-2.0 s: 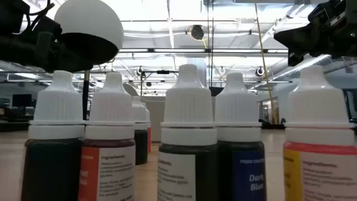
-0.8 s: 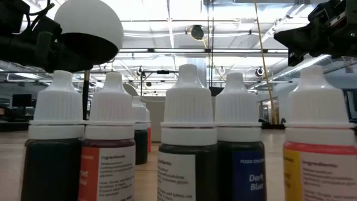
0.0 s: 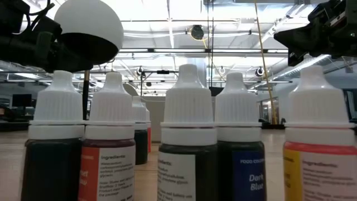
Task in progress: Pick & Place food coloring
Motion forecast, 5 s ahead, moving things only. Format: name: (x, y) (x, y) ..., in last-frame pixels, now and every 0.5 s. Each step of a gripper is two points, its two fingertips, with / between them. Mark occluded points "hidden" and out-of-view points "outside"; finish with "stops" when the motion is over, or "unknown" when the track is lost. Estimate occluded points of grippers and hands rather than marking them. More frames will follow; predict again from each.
robot's left gripper: (95, 67)/(94, 67) (95, 67)/(94, 67) (95, 67)/(94, 67) (95, 67)/(94, 67) (96, 60)/(95, 59) (96, 59)/(96, 57) (96, 58)/(96, 57) (96, 66)/(96, 64) (96, 65)/(96, 64) (96, 64)/(96, 62) (97, 59)/(96, 58)
robot's right gripper: (274, 49)/(274, 49) (274, 49)/(274, 49) (274, 48)/(274, 48) (273, 47)/(273, 47) (273, 48)/(273, 48) (273, 44)/(273, 44) (273, 3)/(273, 3) outside outside outside outside

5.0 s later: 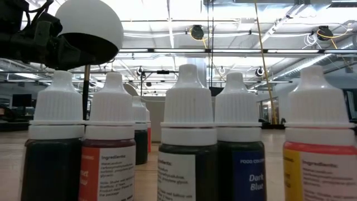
blue-capped food coloring bottle: hidden hidden hidden hidden hidden hidden hidden hidden (246, 0) (198, 19) (158, 63)
robot's right gripper: outside outside outside outside outside outside outside outside outside outside (150, 59)/(152, 61)

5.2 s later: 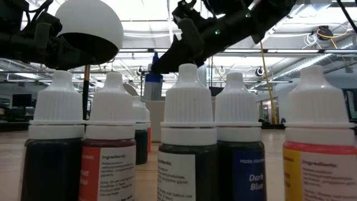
blue-capped food coloring bottle: (153, 84) (152, 95) (151, 102) stops
robot's right gripper: (154, 70)/(156, 72) (151, 86)/(154, 87) (150, 90)/(156, 92) (155, 57)/(160, 61) outside/(250, 4) outside/(327, 10) outside outside outside outside/(341, 31) outside

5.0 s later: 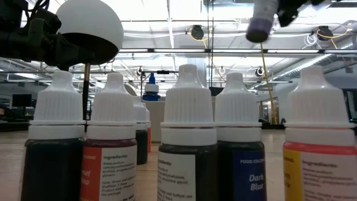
purple-capped food coloring bottle: (264, 9) (200, 25) (148, 56) (146, 78) (143, 99) stops
robot's left gripper: (96, 56)/(96, 54) (96, 55)/(96, 54) (96, 55)/(96, 54) (97, 55)/(96, 54) (97, 55)/(96, 53) (97, 55)/(96, 54) (96, 56)/(96, 55) (97, 53)/(96, 51) (112, 12)/(111, 9) outside outside
robot's right gripper: outside (191, 6)/(190, 13) (143, 44)/(146, 48) (141, 81)/(144, 82) (138, 90)/(142, 91) (136, 77)/(142, 81) (182, 14)/(181, 21) (259, 20)/(259, 20) (266, 48)/(266, 48) (268, 45)/(268, 45) (271, 53)/(271, 54)

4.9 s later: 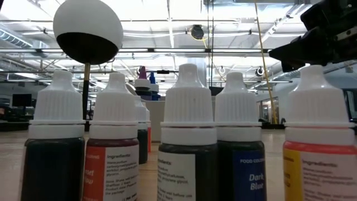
black-capped food coloring bottle: hidden hidden hidden hidden hidden hidden (307, 17) (214, 13) (192, 63) (178, 69) (172, 56)
robot's left gripper: outside outside outside outside outside outside outside outside (196, 44)/(200, 40) (185, 52)/(190, 49) (175, 42)/(182, 35)

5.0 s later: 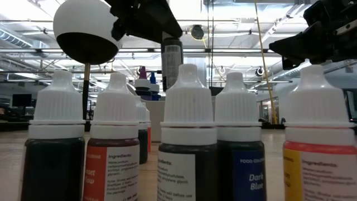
black-capped food coloring bottle: (172, 56) (166, 91) (164, 98) (162, 104) (160, 105) (159, 84) (159, 86) (158, 95) (158, 102) stops
robot's left gripper: (175, 42)/(182, 35) (174, 69)/(180, 67) (174, 81)/(180, 80) (172, 87)/(179, 86) (168, 84)/(174, 83) (164, 55)/(171, 52) (166, 77)/(172, 76) (166, 74)/(177, 72) (141, 3)/outside (75, 21)/(75, 21) (74, 47)/(73, 47)

